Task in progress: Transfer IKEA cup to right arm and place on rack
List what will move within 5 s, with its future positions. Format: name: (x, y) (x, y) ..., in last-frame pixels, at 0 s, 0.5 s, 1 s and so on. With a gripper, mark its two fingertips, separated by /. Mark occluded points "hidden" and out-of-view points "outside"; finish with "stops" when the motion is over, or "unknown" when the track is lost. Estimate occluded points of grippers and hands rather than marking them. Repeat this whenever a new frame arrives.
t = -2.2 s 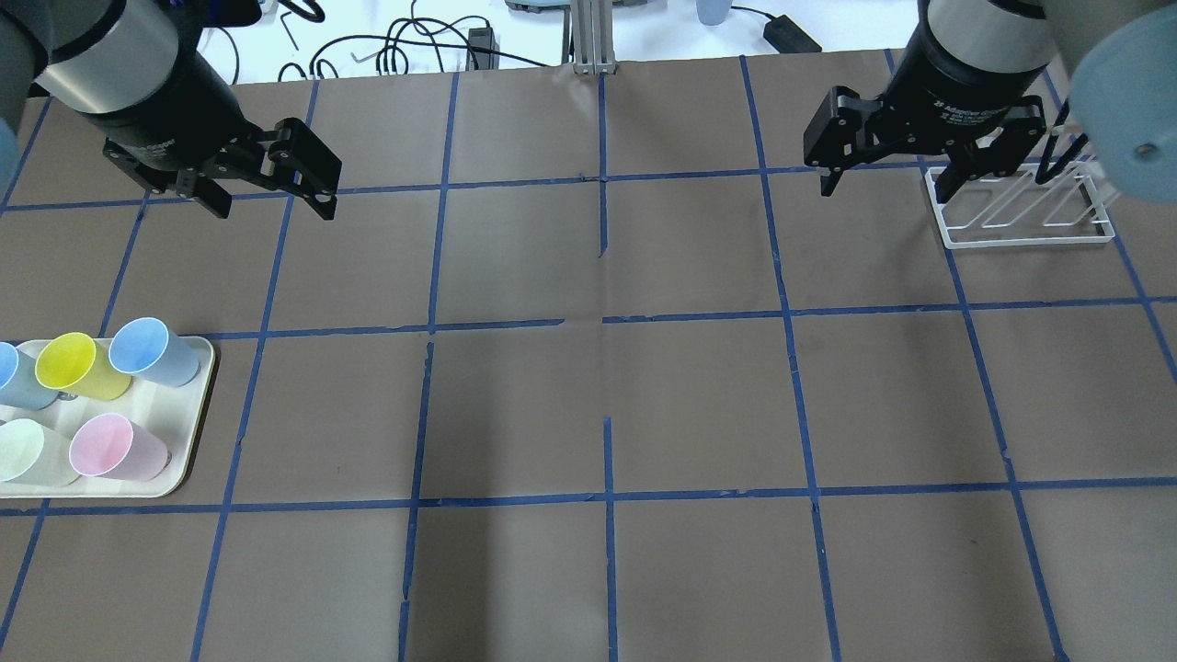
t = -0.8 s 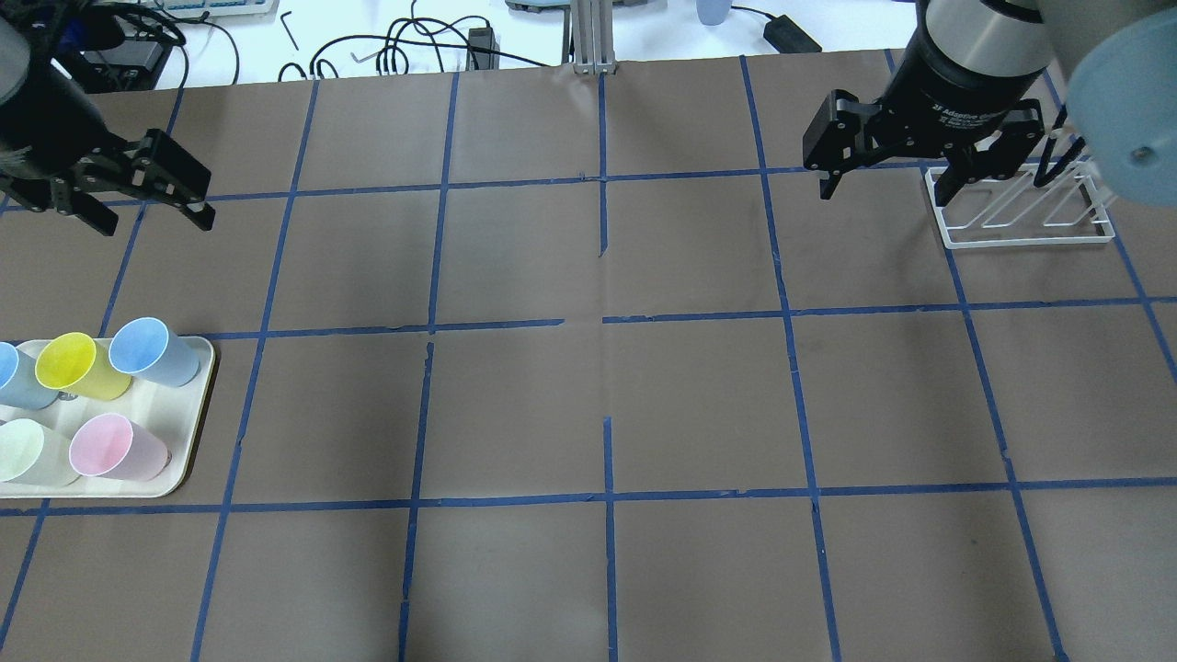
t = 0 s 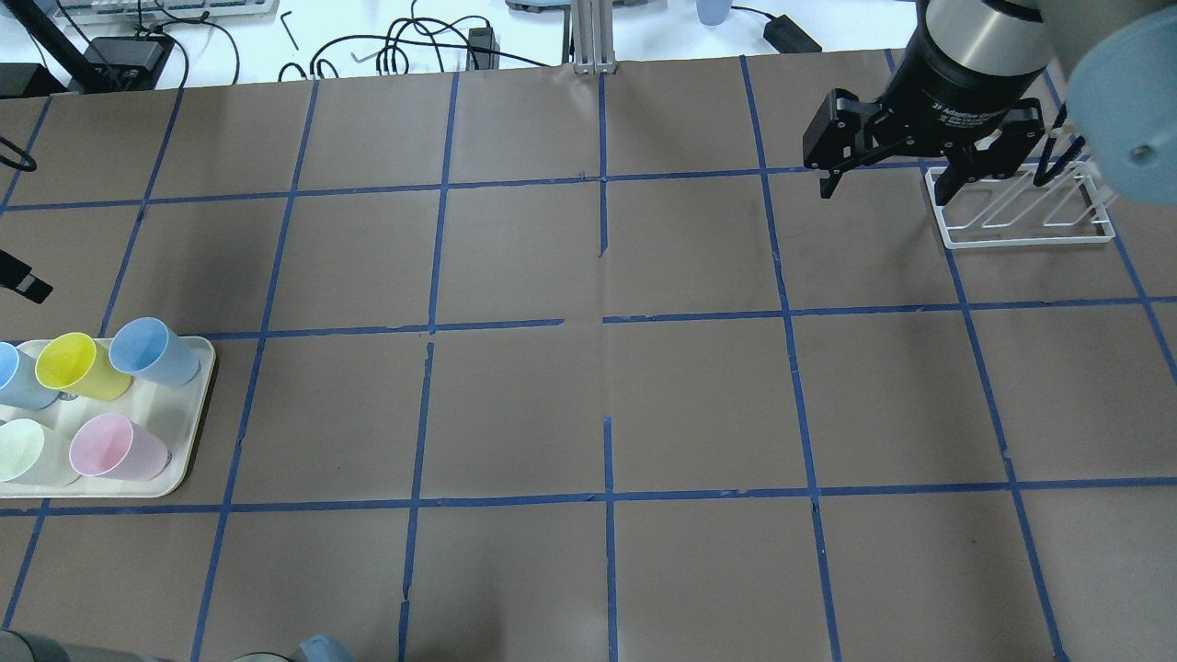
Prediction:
yellow plastic cup: (83, 366) (83, 366) (83, 366) (83, 366) (83, 366) (84, 364) (85, 362) (88, 335) (94, 294) (99, 253) (259, 181)
robot's left gripper: outside/(51, 295) outside/(34, 330) (22, 321)/(60, 346) (34, 336)/(72, 362) (39, 346)/(77, 372) (57, 345)/(81, 362) (64, 348)/(76, 356) (67, 336)/(68, 337) (49, 298)/(50, 298) (71, 255)/(72, 255) (255, 191)/(255, 190)

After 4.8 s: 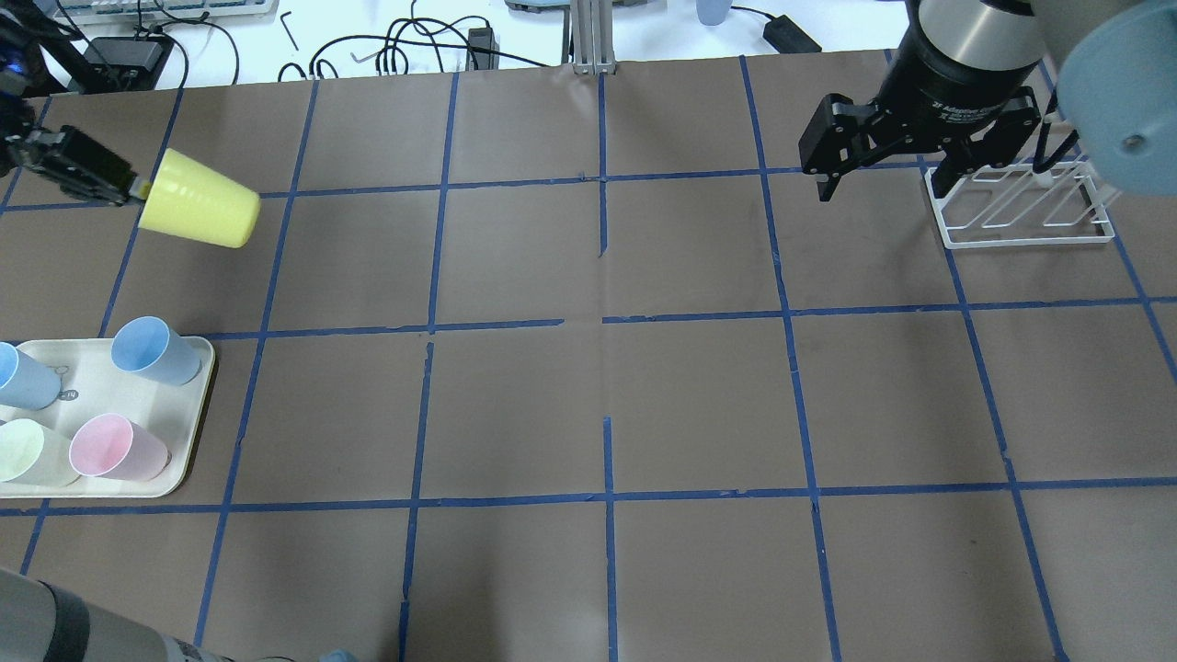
yellow plastic cup: (199, 200) (359, 153) (513, 125) (601, 89) (660, 78) (693, 76) (712, 80) (714, 87) stops
robot's left gripper: (182, 210)/(183, 210) (339, 180)/(339, 178) (496, 158)/(496, 156) (586, 125)/(586, 123) (633, 122)/(633, 120) (669, 114)/(669, 112) (689, 116)/(689, 114) stops
robot's right gripper: (829, 191)/(933, 189) (830, 192)/(934, 191) (821, 189)/(920, 198) (855, 138)/(933, 187) (875, 68)/(915, 161) (847, 20)/(866, 132) outside/(835, 113) (784, 3)/(797, 125) (760, 29)/(776, 147) (746, 36)/(765, 153) (741, 30)/(760, 148)

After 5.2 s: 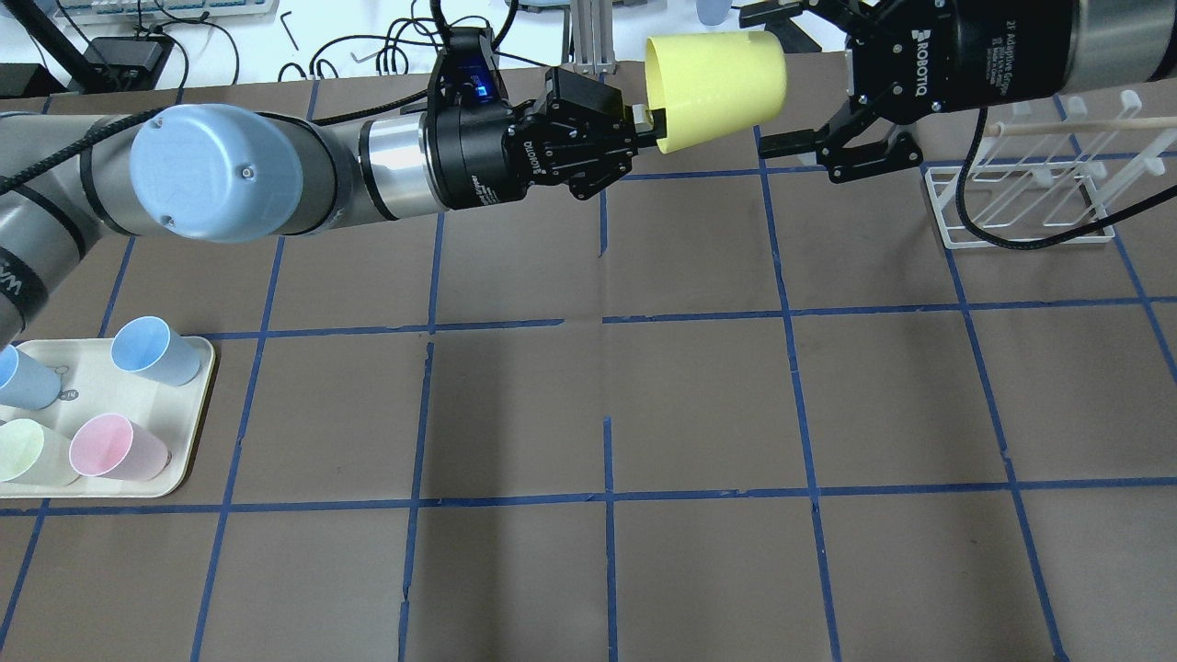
yellow plastic cup: (715, 88) (715, 89) (715, 90) (715, 88) (725, 96) (777, 138) (851, 185) (940, 206) (1021, 170) (1067, 137) (1076, 128)
robot's left gripper: (692, 123)/(692, 122) (693, 123)/(693, 120) (693, 124)/(693, 120) (689, 133)/(689, 101) (650, 113)/(647, 63) (595, 130)/(592, 78) (506, 191)/(513, 153) (392, 247)/(429, 230) (258, 204)/(336, 211) (273, 184)/(365, 197) (225, 188)/(318, 189)
robot's right gripper: (741, 24)/(758, 144) (738, 28)/(753, 140) (732, 39)/(744, 126) (732, 38)/(744, 123) (739, 42)/(754, 126) (772, 92)/(804, 157) (844, 151)/(895, 184) (927, 188)/(988, 195) (1003, 159)/(1068, 153) (1064, 107)/(1131, 101) (1062, 110)/(1125, 106)

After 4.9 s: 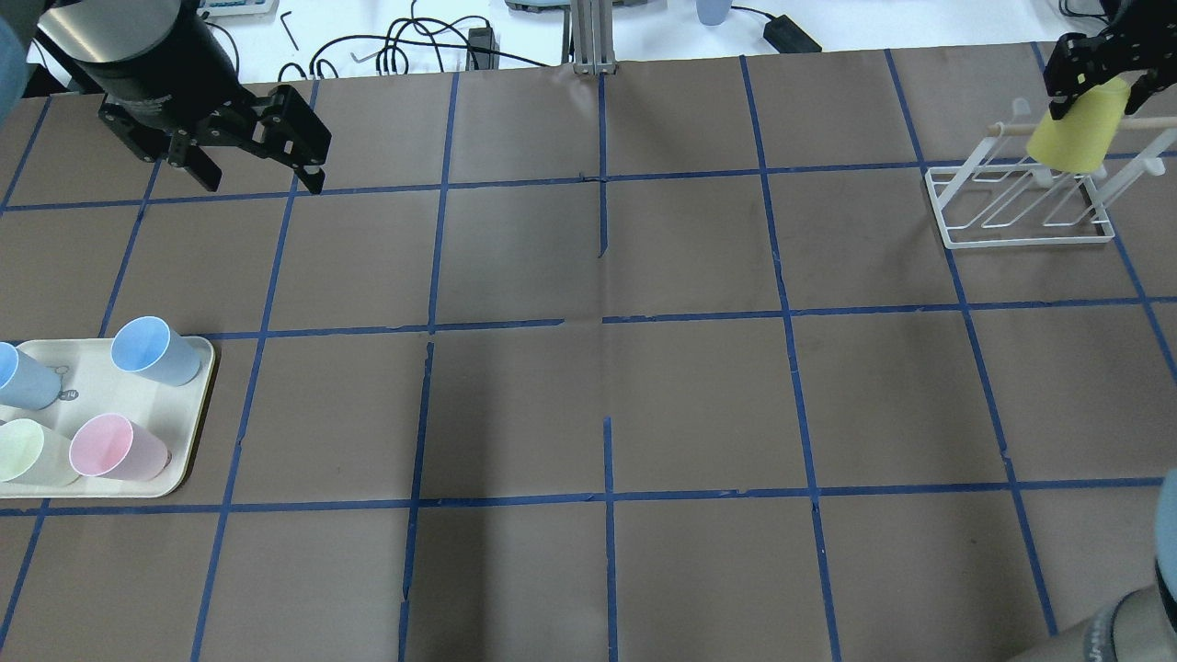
yellow plastic cup: (1078, 127) (1063, 134) (1055, 143) (1041, 160) (1027, 177) (1013, 193) stops
robot's left gripper: (227, 185)/(321, 187) (213, 203)/(308, 203) (220, 200)/(315, 200) (221, 198)/(317, 197) (220, 197)/(315, 196) (219, 198)/(315, 197) (220, 198)/(315, 197) (219, 197)/(314, 197) (217, 195)/(313, 195) (225, 193)/(321, 186) (256, 199)/(351, 182)
robot's right gripper: (1063, 109)/(1126, 105) (1050, 117)/(1110, 113) (1038, 128)/(1097, 125) (1030, 137)/(1087, 134) (1029, 135)/(1088, 132) (1036, 125)/(1121, 120) (1069, 149)/(1167, 145) (1110, 175)/outside (1128, 176)/outside (1088, 153)/outside (932, 133)/(1036, 123)

